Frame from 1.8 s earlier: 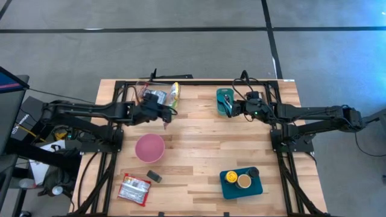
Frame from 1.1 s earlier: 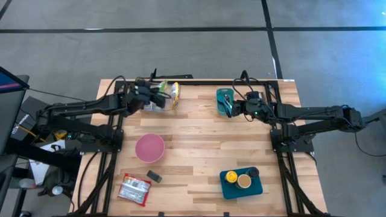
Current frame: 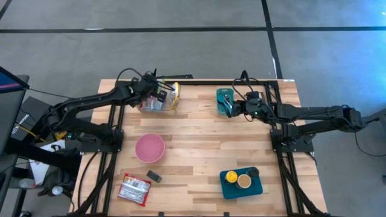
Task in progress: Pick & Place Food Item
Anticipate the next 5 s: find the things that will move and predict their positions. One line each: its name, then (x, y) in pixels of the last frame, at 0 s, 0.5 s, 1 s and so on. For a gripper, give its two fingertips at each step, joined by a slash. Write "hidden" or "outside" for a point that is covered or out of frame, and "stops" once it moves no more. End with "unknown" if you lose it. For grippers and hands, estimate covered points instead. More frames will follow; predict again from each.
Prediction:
robot's left gripper: (156, 85)/(156, 85) (157, 90)/(157, 90) (158, 92)/(158, 92) (158, 92)/(159, 93) (156, 91)/(162, 93) (161, 92)/(166, 94) (170, 97)/(173, 99) (178, 119)/(178, 122) (174, 144)/(172, 148) (163, 168)/(160, 171) (147, 182)/(147, 183)

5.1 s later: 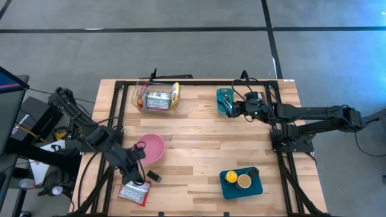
red and white snack packet: (134, 189) (134, 189) (134, 189) (134, 189) (134, 189) (134, 189) (134, 191) (134, 192) (134, 193) (133, 196) (133, 198)
robot's left gripper: (143, 183)/(143, 183) (136, 183)/(136, 183) (128, 190)/(128, 190) (127, 186)/(128, 187) (132, 180)/(133, 188) (133, 183)/(132, 194) (133, 186)/(132, 195) (133, 187)/(132, 194) (133, 191)/(133, 194) (133, 193)/(133, 194) (132, 201)/(132, 201)

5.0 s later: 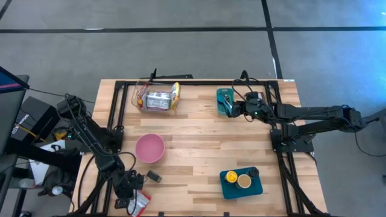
red and white snack packet: (133, 198) (133, 199) (133, 199) (133, 199) (133, 200) (133, 200) (133, 200) (137, 199) (143, 195) (156, 183) (170, 159)
robot's left gripper: (132, 201)/(132, 201) (128, 195)/(128, 195) (122, 191)/(126, 195) (125, 191)/(130, 196) (126, 190)/(130, 194) (128, 192)/(129, 193) (128, 193)/(128, 193) (131, 193)/(131, 193) (136, 189)/(136, 189) (149, 179)/(149, 179) (163, 157)/(163, 157)

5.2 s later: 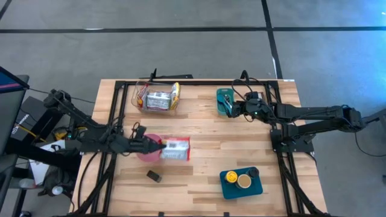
red and white snack packet: (175, 148) (170, 117) (166, 92) (161, 93) (157, 95) (155, 97) (158, 96) (160, 95) stops
robot's left gripper: (166, 146)/(166, 146) (165, 115)/(165, 115) (158, 94)/(158, 94) (155, 92)/(155, 92) (152, 92)/(152, 92) (150, 96)/(150, 96) (154, 92)/(154, 92) (152, 91)/(153, 90) (150, 86)/(153, 84) (150, 80)/(152, 78) (159, 85)/(159, 85)

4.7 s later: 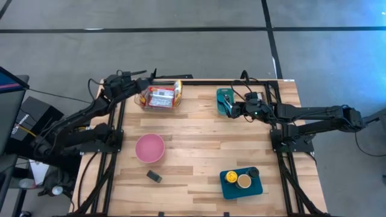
robot's left gripper: (152, 80)/(154, 79) (163, 90)/(163, 90) (169, 107)/(169, 107) (170, 123)/(170, 123) (170, 125)/(170, 125) (170, 122)/(170, 122) stops
robot's right gripper: (232, 104)/(235, 103) (232, 104)/(235, 103) (232, 104)/(235, 103) (232, 104)/(236, 103) (239, 95)/(242, 94) (248, 90)/(252, 90) (245, 92)/(249, 91) (246, 96)/(250, 96) (246, 97)/(250, 96) (249, 95)/(250, 95) (248, 94)/(248, 94)

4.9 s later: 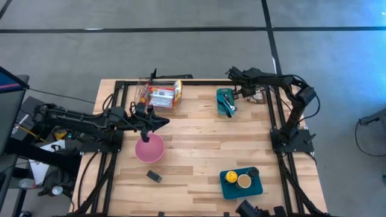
orange snack packet: (255, 97) (253, 92) (249, 91) (237, 92) (222, 92) (209, 90) (197, 95) (190, 98) (188, 101) stops
robot's left gripper: (170, 120)/(170, 121) (170, 120)/(170, 121) (170, 119)/(170, 119) (169, 115)/(169, 115) (176, 112)/(176, 112) (179, 108)/(179, 108) stops
robot's right gripper: (248, 95)/(248, 95) (250, 90)/(250, 90) (249, 87)/(249, 87) (239, 88)/(239, 88) (226, 89)/(226, 89) (220, 90)/(220, 90) (207, 94)/(207, 94) (204, 95)/(204, 95) (199, 100)/(199, 100) stops

